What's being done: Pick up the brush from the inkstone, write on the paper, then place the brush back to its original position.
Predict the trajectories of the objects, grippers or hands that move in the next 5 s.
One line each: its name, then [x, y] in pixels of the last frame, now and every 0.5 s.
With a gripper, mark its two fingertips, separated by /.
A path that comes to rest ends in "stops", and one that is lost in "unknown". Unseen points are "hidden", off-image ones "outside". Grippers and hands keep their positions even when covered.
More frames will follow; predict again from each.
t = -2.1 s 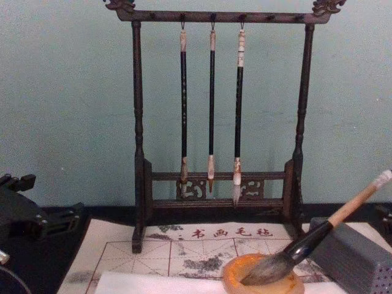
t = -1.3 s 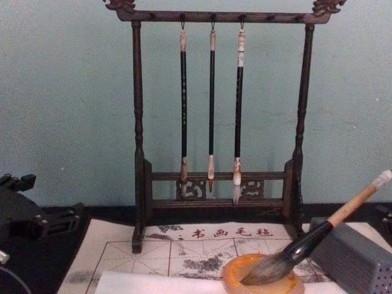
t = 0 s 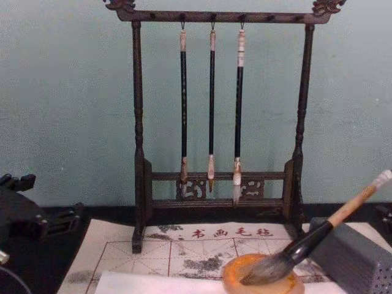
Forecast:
right gripper: [377, 210]/[391, 230] [377, 210]/[391, 230] [377, 210]/[391, 230] [375, 209]/[391, 228] [369, 202]/[391, 218] [362, 192]/[391, 206] [352, 180]/[389, 193] [343, 175]/[383, 188] [340, 173]/[378, 186] [336, 171]/[373, 185] [338, 175]/[371, 185]

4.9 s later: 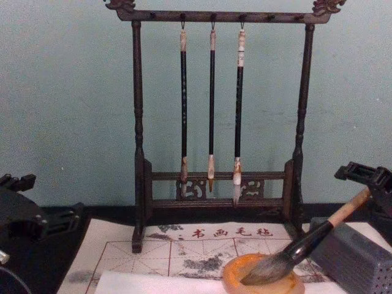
large calligraphy brush with wooden handle: [315, 235] [315, 235] [315, 233] [317, 220] [318, 207] [319, 194] [322, 183] [335, 196] [344, 213] [352, 232] [359, 249]
right gripper: [337, 174]/[372, 185] [344, 181]/[365, 187] [347, 184]/[358, 188] [344, 167]/[354, 170] [340, 149]/[349, 152] [337, 132]/[345, 134] [335, 112]/[341, 115] [339, 124]/[340, 128] [344, 135]/[343, 141] [350, 146]/[349, 155] [354, 159]/[355, 171]

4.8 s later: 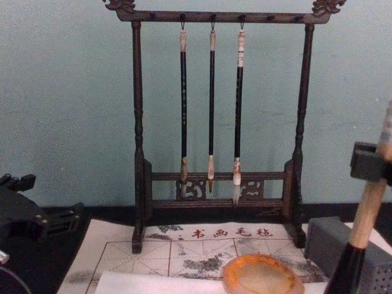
large calligraphy brush with wooden handle: [358, 244] [360, 256] [361, 265] [356, 270] [358, 273] [369, 277] [381, 281] [385, 259] [388, 231] [369, 209] [345, 189]
right gripper: [354, 155]/[355, 166] [354, 166]/[356, 179] [353, 176]/[356, 190] [348, 182]/[351, 196] [350, 186]/[354, 200] [363, 188]/[369, 202] [375, 190]/[383, 203] [383, 172]/[388, 184] [388, 150]/[391, 159] [376, 134]/[380, 140] [359, 119]/[365, 123]

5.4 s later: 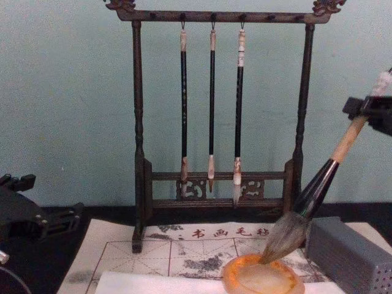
large calligraphy brush with wooden handle: [325, 172] [319, 190] [316, 202] [312, 212] [310, 218] [311, 223] [312, 224] [312, 224] [314, 227] [314, 230] [313, 233]
right gripper: [345, 107]/[353, 109] [342, 132]/[353, 134] [342, 149]/[353, 151] [339, 161]/[350, 162] [337, 168]/[348, 169] [338, 173]/[349, 174] [339, 175]/[350, 176] [339, 175]/[350, 176] [333, 170]/[363, 176] [330, 166]/[364, 175] [327, 161]/[366, 175]

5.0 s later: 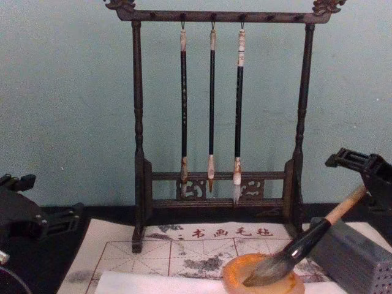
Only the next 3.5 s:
right gripper: [327, 161]/[366, 175] [337, 166]/[376, 179] [352, 174]/[391, 188] [347, 200]/[391, 218] [343, 222]/[390, 243] stops

